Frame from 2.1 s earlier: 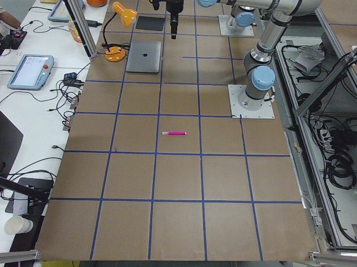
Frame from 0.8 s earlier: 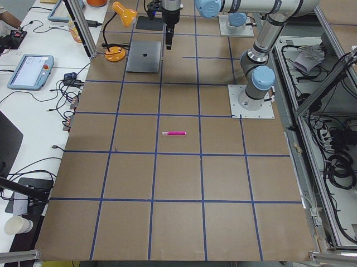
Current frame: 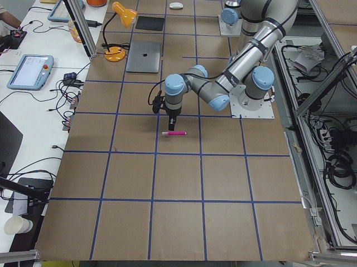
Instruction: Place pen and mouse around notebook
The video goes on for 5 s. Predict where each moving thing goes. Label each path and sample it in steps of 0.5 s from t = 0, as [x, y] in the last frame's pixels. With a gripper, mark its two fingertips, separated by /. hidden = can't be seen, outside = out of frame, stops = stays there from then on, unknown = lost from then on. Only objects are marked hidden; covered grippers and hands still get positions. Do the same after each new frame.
pink pen: [174, 133] [174, 133] [174, 131] [173, 125] [171, 107] [170, 79] [175, 64] [178, 55] [180, 56] stops
white computer mouse: [176, 6] [176, 6] [176, 6] [176, 6] [176, 6] [175, 5] [172, 3] [167, 4] [160, 10] [153, 16] [148, 21]
robot's left gripper: [172, 129]/[174, 116] [174, 138]/[175, 124] [175, 136]/[175, 130] [175, 133]/[175, 130] [172, 110]/[170, 107] [172, 77]/[170, 75] [178, 58]/[176, 58] [180, 56]/[178, 56] [183, 56]/[180, 56] [183, 51]/[174, 48] [176, 39]/[172, 31]
robot's right gripper: outside [175, 1]/outside [176, 7]/[176, 1] [176, 9]/[176, 4] [177, 11]/[177, 6] [177, 10]/[177, 6] [176, 6]/[176, 2] [168, 7]/[168, 3] [156, 13]/[157, 9] [149, 21]/[150, 17] [148, 25]/[150, 21]

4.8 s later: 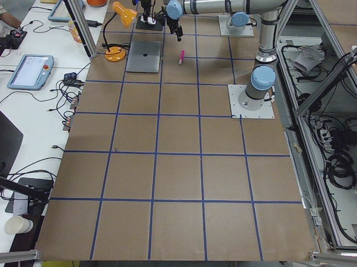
robot's left gripper: [180, 42]/[173, 36] [170, 38]/[171, 28] [166, 39]/[168, 28] stops
robot's right gripper: [148, 24]/[150, 20] [148, 25]/[150, 20] [148, 20]/[151, 13] [160, 7]/[164, 0] outside outside stops

